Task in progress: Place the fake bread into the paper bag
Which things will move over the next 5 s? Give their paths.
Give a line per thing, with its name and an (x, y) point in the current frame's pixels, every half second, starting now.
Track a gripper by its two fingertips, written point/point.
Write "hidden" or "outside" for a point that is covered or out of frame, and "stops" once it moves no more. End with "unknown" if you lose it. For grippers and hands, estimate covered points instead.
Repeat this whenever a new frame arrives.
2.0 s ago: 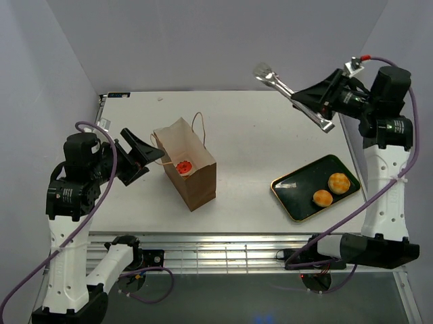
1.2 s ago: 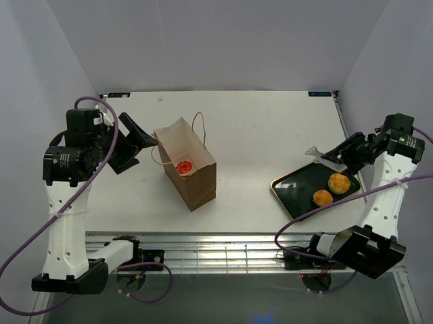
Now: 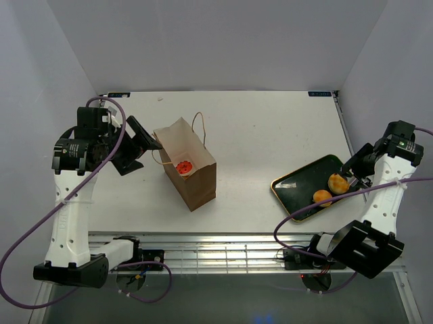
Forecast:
metal tongs: (348, 179) (348, 180) (344, 180) (341, 181) (340, 180) (340, 180) (340, 177) (339, 174) (338, 160) (323, 128) (280, 106)
large patterned bun: (339, 183) (339, 183) (338, 182) (339, 181) (340, 178) (340, 176) (335, 173) (333, 170) (330, 152) (307, 112) (246, 83)
robot's right gripper: (343, 174)/(353, 184) (342, 175)/(352, 184) (339, 178)/(350, 187) (337, 176)/(347, 186) (337, 178)/(344, 185) (335, 179)/(340, 184) (336, 175)/(339, 179) (335, 174)/(338, 177) (335, 159)/(338, 162) (321, 130)/(323, 132) (279, 108)/(281, 110)

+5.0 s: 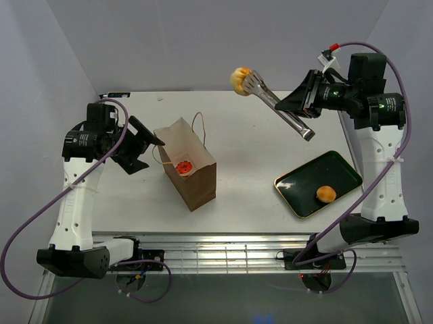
metal tongs: (277, 105) (229, 120) (225, 140) (226, 146) (226, 148) (222, 137) (225, 114) (259, 112) (301, 139) (318, 173) (338, 186)
large patterned bun: (242, 81) (178, 98) (181, 124) (183, 133) (187, 167) (187, 180) stops
robot's left gripper: (148, 164)/(163, 144) (153, 159)/(159, 150) (153, 159)/(159, 150) (153, 158)/(159, 150) (155, 161)/(160, 152) (155, 162)/(162, 152) (155, 162)/(162, 151) (156, 162)/(163, 152) (157, 170)/(165, 158) stops
robot's right gripper: (276, 106)/(278, 108) (235, 125)/(235, 125) (227, 143)/(228, 144) (227, 149)/(229, 150) (226, 149)/(230, 151) (223, 138)/(226, 141) (222, 117)/(223, 120) (265, 100)/(266, 104) (302, 135)/(307, 142) (310, 175)/(316, 181) (330, 181)/(338, 188)

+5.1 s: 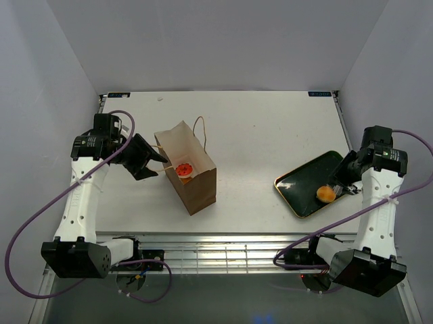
metal tongs: (343, 189) (336, 191) (333, 191) (332, 192) (332, 192) (332, 192) (329, 192) (328, 193) (327, 193) (325, 193) (323, 192)
robot's right gripper: (330, 183)/(339, 190) (325, 185)/(335, 192) (325, 186)/(336, 194) (326, 187)/(338, 195) (326, 187)/(339, 195) (326, 187)/(338, 196) (325, 189)/(337, 198) (325, 189)/(338, 198) (324, 190)/(337, 199) (322, 190)/(334, 198) (321, 190)/(330, 197)

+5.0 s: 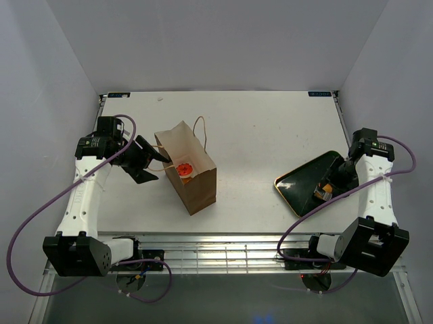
metal tongs: (323, 192) (324, 189) (325, 177) (313, 153) (291, 129) (250, 120) (221, 126) (222, 137) (224, 147) (224, 152) (222, 155)
small round bun: (323, 191) (323, 186) (324, 172) (302, 142) (269, 112) (217, 102) (177, 110) (182, 126) (187, 139) (189, 160) (189, 176)
robot's left gripper: (158, 177)/(168, 162) (158, 178)/(168, 162) (161, 179)/(170, 163) (162, 179)/(171, 163) (160, 177)/(168, 161) (162, 177)/(169, 160) (163, 177)/(169, 159) (163, 176)/(169, 158) (160, 169)/(167, 151) stops
robot's right gripper: (321, 190)/(330, 196) (322, 188)/(329, 193) (324, 174)/(332, 180) (313, 157)/(319, 163) (292, 126)/(296, 130) (253, 108)/(253, 110) (230, 127)/(230, 128) (225, 136)/(228, 138) (226, 148)/(231, 150) (226, 153)/(231, 155) (224, 157)/(229, 158)

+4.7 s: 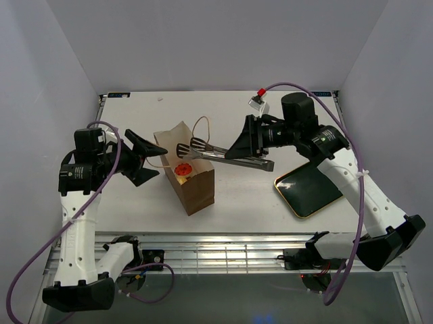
metal tongs: (223, 155) (221, 154) (217, 122) (253, 89) (272, 119) (276, 145) (260, 164) (245, 180) (241, 182) stops
robot's left gripper: (158, 171)/(166, 151) (151, 162)/(160, 143) (147, 156)/(156, 139) (143, 154)/(154, 137) (142, 155)/(154, 139) (142, 159)/(154, 142) (143, 159)/(154, 142) (144, 157)/(155, 140) (144, 158)/(155, 141) (143, 160)/(154, 144) (153, 180)/(162, 164)
robot's right gripper: (225, 156)/(230, 157) (223, 154)/(229, 155) (223, 122)/(227, 120) (253, 88)/(259, 90) (271, 118)/(279, 123) (273, 145)/(283, 150) (256, 164)/(266, 168) (250, 177)/(260, 180) (249, 183)/(260, 187) (250, 183)/(260, 185) (254, 179)/(272, 179)

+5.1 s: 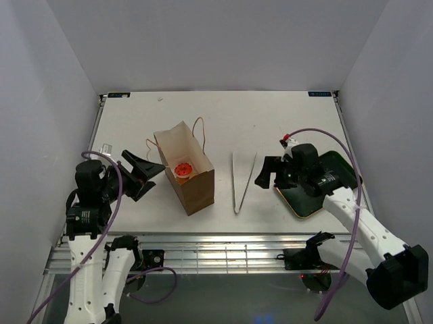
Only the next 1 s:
robot's left gripper: (154, 182)/(163, 166) (167, 188)/(169, 184) (173, 188)/(168, 187)
robot's right gripper: (256, 181)/(273, 181) (260, 197)/(273, 190) (254, 212)/(262, 207)

